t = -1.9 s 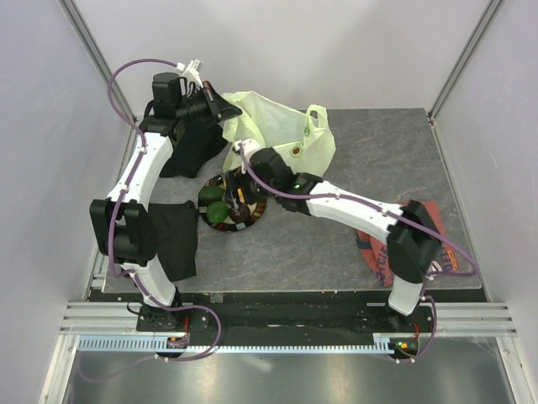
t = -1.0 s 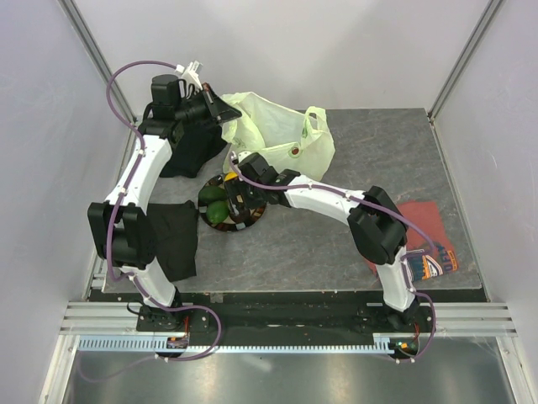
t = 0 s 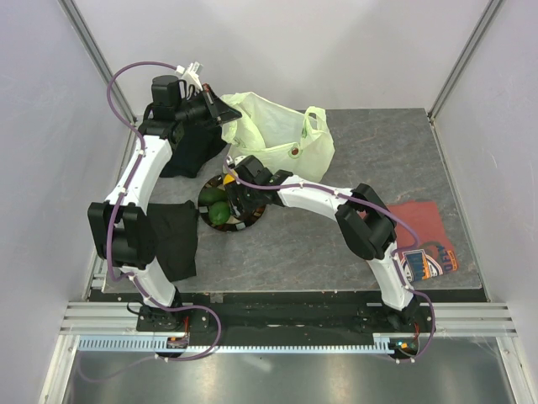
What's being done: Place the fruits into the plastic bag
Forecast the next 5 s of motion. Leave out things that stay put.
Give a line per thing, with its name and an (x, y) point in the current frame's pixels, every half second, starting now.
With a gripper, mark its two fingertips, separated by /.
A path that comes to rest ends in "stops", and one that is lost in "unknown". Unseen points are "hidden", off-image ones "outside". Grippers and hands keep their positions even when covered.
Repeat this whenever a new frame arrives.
light green plastic bag: (279, 139) (278, 140) (275, 146) (273, 147) (275, 152) (274, 152) (274, 153) (275, 155) (275, 154) (278, 148) (278, 147)
dark brown fruit: (240, 208) (248, 172) (264, 131) hidden hidden hidden hidden hidden hidden hidden hidden
green lime: (219, 213) (229, 214) (234, 214) stops
robot's right gripper: (235, 212)/(250, 204) (243, 183)/(261, 174) (261, 129)/(281, 126) (259, 139)/(278, 137) (272, 165)/(290, 164) (270, 171)/(293, 169) (270, 166)/(293, 164) (262, 132)/(284, 133) (238, 151)/(258, 146) (225, 207)/(244, 197) (227, 212)/(247, 203)

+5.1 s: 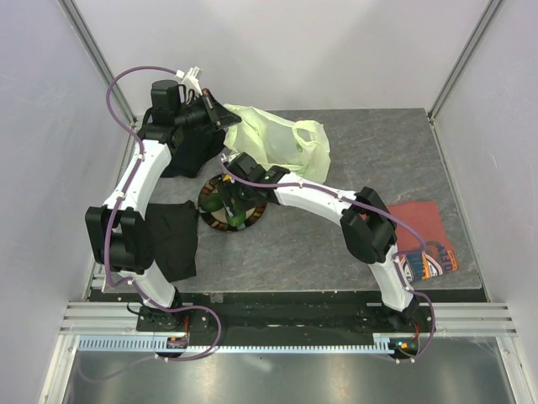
green lime: (235, 214) (236, 213) (238, 211) (250, 178) (267, 142) hidden hidden hidden (286, 166) stops
robot's right gripper: (228, 214)/(247, 205) (229, 217)/(244, 209) (233, 218)/(247, 211) (233, 175)/(249, 168) (262, 145)/(279, 145) (268, 146)/(285, 145) (274, 174)/(290, 173) (271, 175)/(295, 172) (275, 150)/(297, 153) (256, 144)/(275, 145) (233, 171)/(249, 164)

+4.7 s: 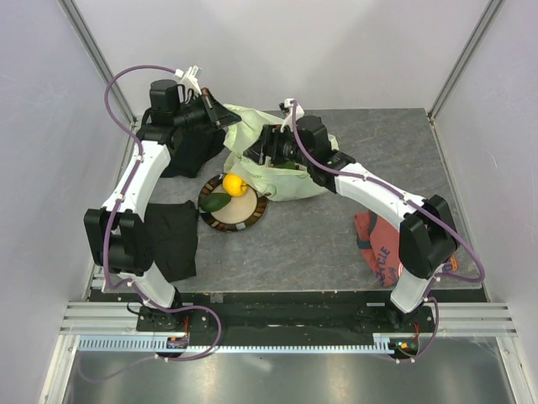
dark green avocado: (215, 202) (215, 202) (215, 202) (215, 202) (215, 202) (215, 202) (218, 195) (237, 153) (260, 144) hidden hidden
robot's right gripper: (245, 154)/(261, 151) (220, 180)/(236, 170) (206, 207)/(221, 190) (208, 210)/(218, 190) (208, 214)/(215, 194) (208, 214)/(215, 196) (210, 207)/(219, 189) (226, 159)/(241, 144) (256, 136)/(274, 128) (270, 157)/(289, 152) (275, 158)/(294, 154)

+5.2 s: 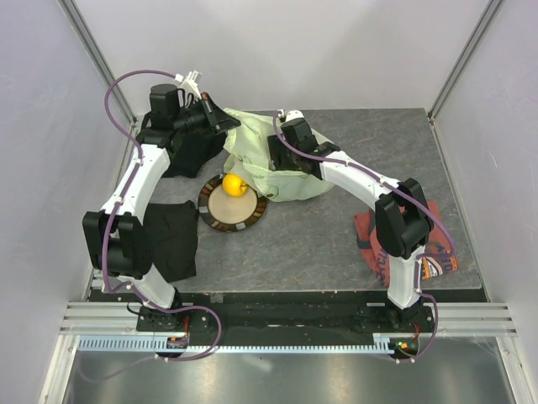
light green plastic bag: (277, 157) (277, 159) (278, 159) (281, 158) (281, 156) (281, 155) (280, 155) (278, 154) (273, 153) (270, 152) (266, 151)
robot's right gripper: (274, 162)/(297, 157) (271, 152)/(297, 146) (250, 151)/(272, 142) (217, 189)/(234, 175) (231, 199)/(247, 189) (243, 189)/(254, 184) (236, 191)/(253, 184) (225, 188)/(243, 178) (221, 180)/(240, 166) (222, 186)/(239, 170) (222, 192)/(237, 178)

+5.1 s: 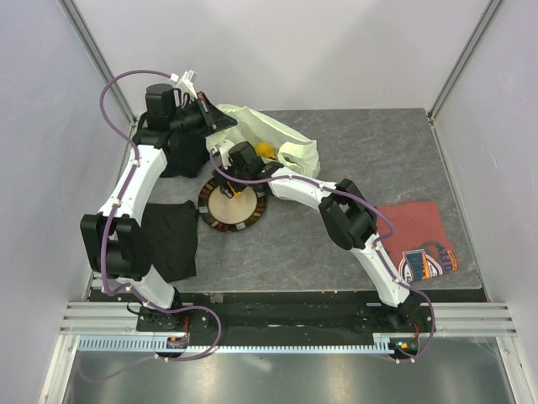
light green plastic bag: (266, 151) (266, 151) (264, 153) (264, 153) (265, 154) (264, 155) (264, 156) (264, 155) (264, 154) (265, 153) (280, 140)
yellow lemon: (235, 184) (234, 186) (222, 157) (245, 136) (262, 130) hidden (252, 152) (250, 154) (252, 155) hidden (265, 161)
robot's left gripper: (236, 121)/(236, 121) (237, 122)/(237, 122) (237, 121)/(237, 121) (237, 121)/(237, 121) (237, 121)/(237, 121) (237, 121)/(237, 121) (237, 121)/(237, 121) (237, 121)/(237, 121) (238, 121)/(238, 121) (238, 121)/(238, 121) (247, 65)/(247, 65)
robot's right gripper: (223, 191)/(236, 178) (224, 196)/(236, 183) (217, 164)/(230, 149) (241, 144)/(260, 134) (257, 143)/(276, 135) (262, 157)/(284, 148) (252, 111)/(280, 99) (239, 190)/(265, 169) (242, 193)/(266, 175) (277, 175)/(277, 175) (344, 78)/(344, 78)

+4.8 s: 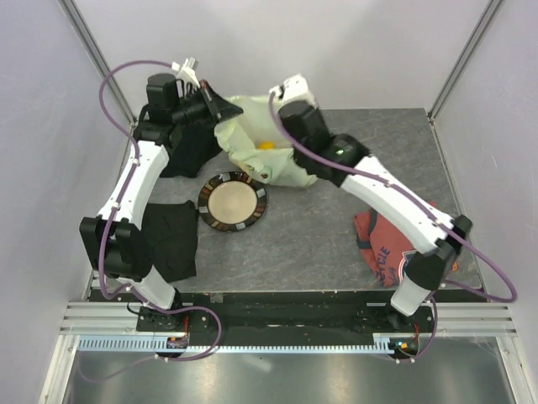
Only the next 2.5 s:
light green plastic bag: (269, 143) (295, 136) (311, 159) (313, 165) stops
yellow lemon: (266, 150) (263, 176) (276, 187) (278, 194) stops
robot's left gripper: (242, 109)/(242, 109) (263, 64)/(263, 64) (277, 107)/(281, 105) (242, 101)/(264, 96) (192, 121)/(220, 114) (167, 141)/(196, 131)
robot's right gripper: (315, 121)/(315, 121) (365, 74)/(365, 74) (348, 109)/(355, 107) (329, 118)/(364, 106) (356, 118)/(393, 114) (388, 141)/(421, 151)

